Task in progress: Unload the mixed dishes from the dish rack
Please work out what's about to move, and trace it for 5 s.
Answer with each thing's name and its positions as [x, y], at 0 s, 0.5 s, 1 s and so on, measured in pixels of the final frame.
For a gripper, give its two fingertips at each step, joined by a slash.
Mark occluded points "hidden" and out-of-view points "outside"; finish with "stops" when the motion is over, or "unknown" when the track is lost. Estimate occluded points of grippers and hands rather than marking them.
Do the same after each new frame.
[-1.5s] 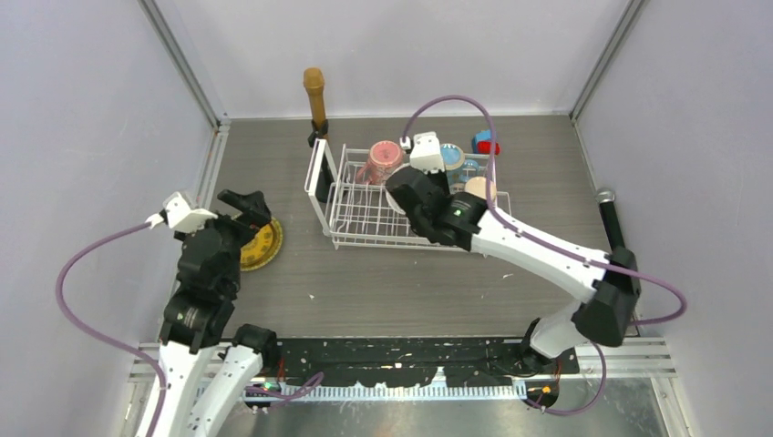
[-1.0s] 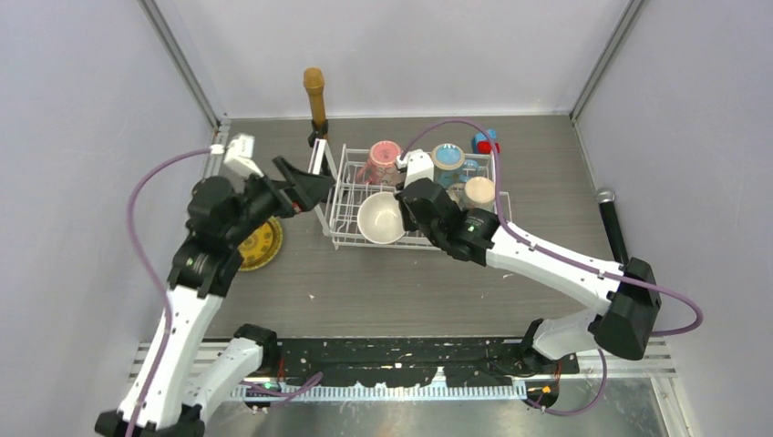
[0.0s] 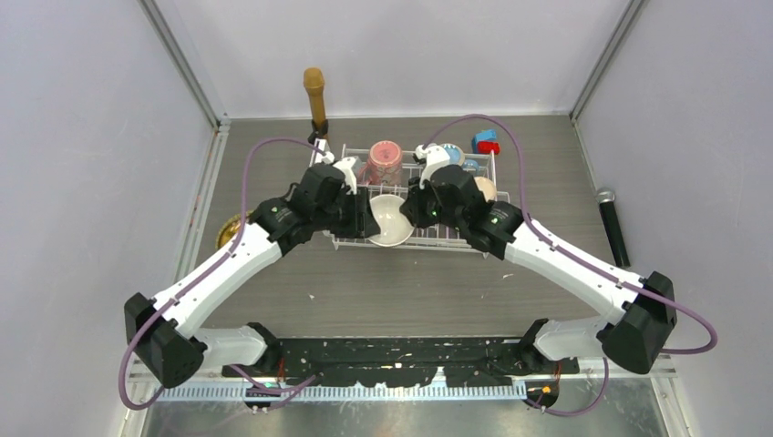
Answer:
white bowl: [389, 220] [367, 248] [345, 277] [326, 292] [317, 286] stops
robot's left gripper: [367, 229]/[379, 229] [359, 247]/[362, 248] [323, 293]/[325, 293] [304, 297]/[307, 296] [287, 296]/[309, 288] [262, 277]/[298, 260] [265, 242]/[300, 224] [265, 232]/[302, 217] stops
robot's right gripper: [402, 208]/[406, 207] [388, 208]/[420, 196] [402, 192]/[437, 185] [410, 188]/[447, 184] [413, 188]/[449, 185] [406, 187]/[439, 179] [397, 188]/[421, 166] [395, 181]/[409, 154] [390, 181]/[400, 154] [380, 175]/[388, 151] [376, 174]/[389, 151]

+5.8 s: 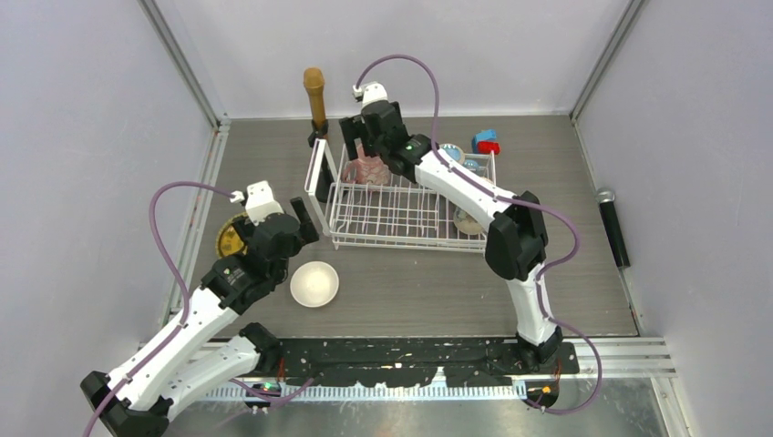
pink patterned mug: [368, 164] [369, 164] [374, 166] [388, 167] [399, 168] [408, 166] stops
robot's left gripper: [269, 229]/[306, 217] [268, 229]/[306, 216] [270, 228]/[308, 215] [275, 226]/[313, 214] [312, 189]/[351, 195] [359, 155]/[388, 172] [377, 150]/[390, 164] [380, 155]/[389, 168] [383, 157]/[394, 173] [385, 166]/[393, 178] [385, 168]/[392, 179]
robot's right gripper: [353, 143]/[386, 132] [354, 149]/[387, 142] [359, 152]/[392, 147] [384, 153]/[417, 149] [386, 154]/[419, 145] [426, 125]/[463, 123] [446, 144]/[483, 143] [450, 151]/[488, 151] stops

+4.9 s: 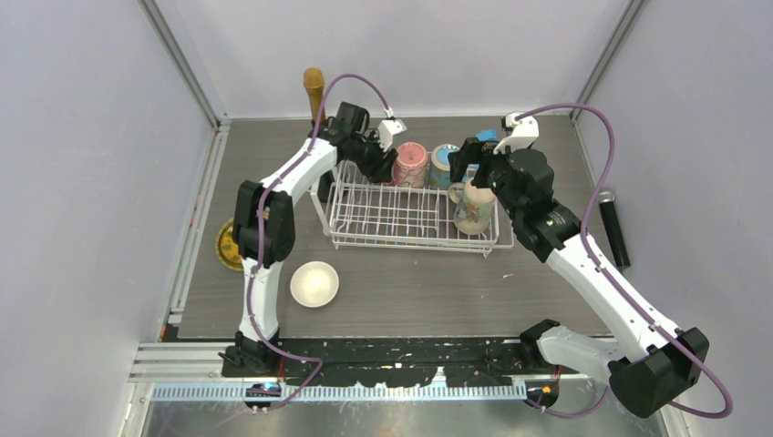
pink patterned mug: [408, 165] [410, 165] [407, 165] [404, 165] [399, 160] [392, 149] [378, 139] [376, 146] [379, 153] [387, 162] hidden
robot's left gripper: [385, 169]/[392, 180] [390, 170]/[396, 180] [392, 174]/[394, 179] [387, 175]/[389, 180] [385, 170]/[388, 174] [383, 161]/[388, 165] [373, 162]/[378, 165] [375, 166]/[379, 169] [381, 176]/[385, 178] [370, 179]/[391, 192] [361, 183]/[386, 195]
robot's right gripper: [451, 154]/[489, 154] [451, 156]/[488, 155] [451, 156]/[489, 154] [451, 156]/[488, 154] [447, 159]/[484, 157] [444, 155]/[476, 152] [421, 153]/[436, 150] [398, 160]/[406, 161] [385, 159]/[387, 158] [376, 165]/[377, 164] [450, 159]/[455, 160]

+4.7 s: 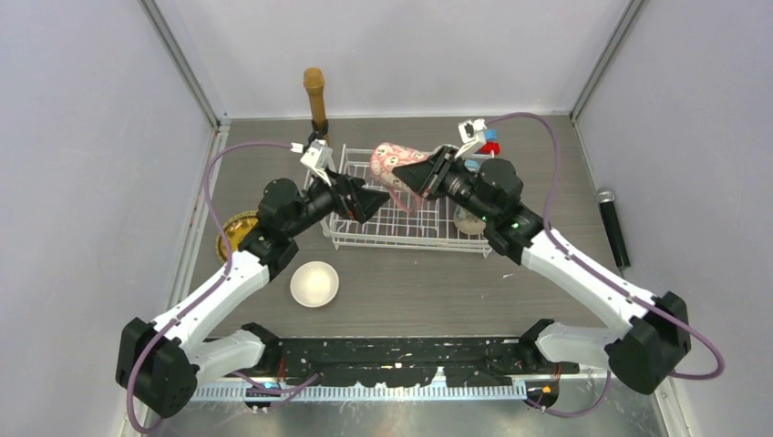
pink patterned mug: [401, 169] hidden [562, 214] [557, 225] stops
robot's right gripper: [396, 168]/[398, 168] [510, 161]/[516, 163] [554, 198]/[560, 200] [547, 220]/[552, 222] [540, 225]/[544, 227] [532, 215]/[562, 230] [519, 184]/[556, 197] [459, 177]/[495, 174] [464, 184]/[501, 182] [458, 195]/[495, 194] [459, 194]/[492, 193]

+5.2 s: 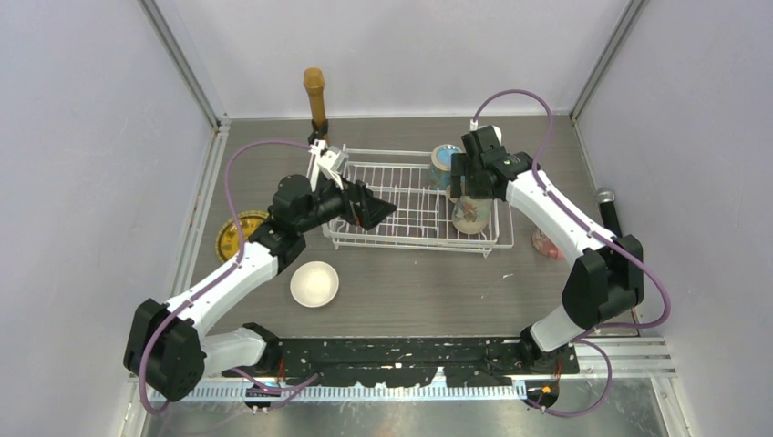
tall beige patterned mug: [472, 205] [473, 208] [465, 201] [447, 209] [437, 214] [440, 214] [431, 203] [396, 196] [385, 197] [375, 197] [375, 202]
robot's left gripper: [372, 192]/[395, 205] [372, 192]/[395, 205] [377, 191]/[398, 205] [398, 171]/[413, 197] [413, 193]/[417, 207] [417, 201]/[418, 204] [409, 193]/[413, 193] [382, 178]/[386, 176] [366, 182]/[371, 179] stops
robot's right gripper: [459, 194]/[492, 194] [465, 195]/[499, 196] [467, 187]/[501, 191] [441, 192]/[467, 194] [434, 196]/[460, 195] [437, 187]/[463, 188] [444, 173]/[475, 173] [453, 178]/[485, 170] [401, 216]/[430, 201] [371, 224]/[398, 209] [386, 204]/[392, 201]

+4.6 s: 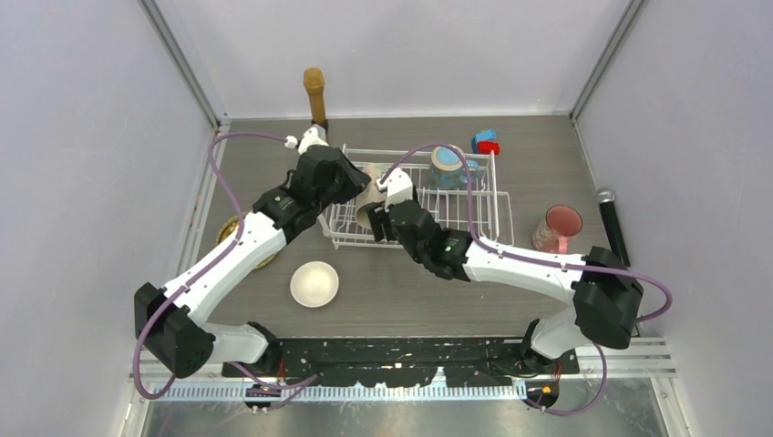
tall beige patterned mug: [372, 197] [379, 204] [438, 195] [503, 219] [527, 255] [522, 268] stops
robot's left gripper: [363, 181]/[368, 177] [363, 180]/[379, 170] [361, 173]/[389, 166] [366, 176]/[395, 177] [372, 180]/[402, 181] [373, 183]/[404, 185] [375, 185]/[406, 186] [375, 186]/[406, 187] [367, 189]/[397, 195] [361, 192]/[393, 199] [360, 197]/[391, 204]
robot's right gripper: [372, 215]/[396, 204] [392, 203]/[395, 201] [445, 202]/[450, 201] [528, 227]/[534, 229] [548, 272]/[554, 275] [534, 279]/[538, 282] [530, 276]/[544, 287] [539, 247]/[574, 272] [521, 203]/[553, 224] [456, 191]/[491, 187] [461, 179]/[484, 156]

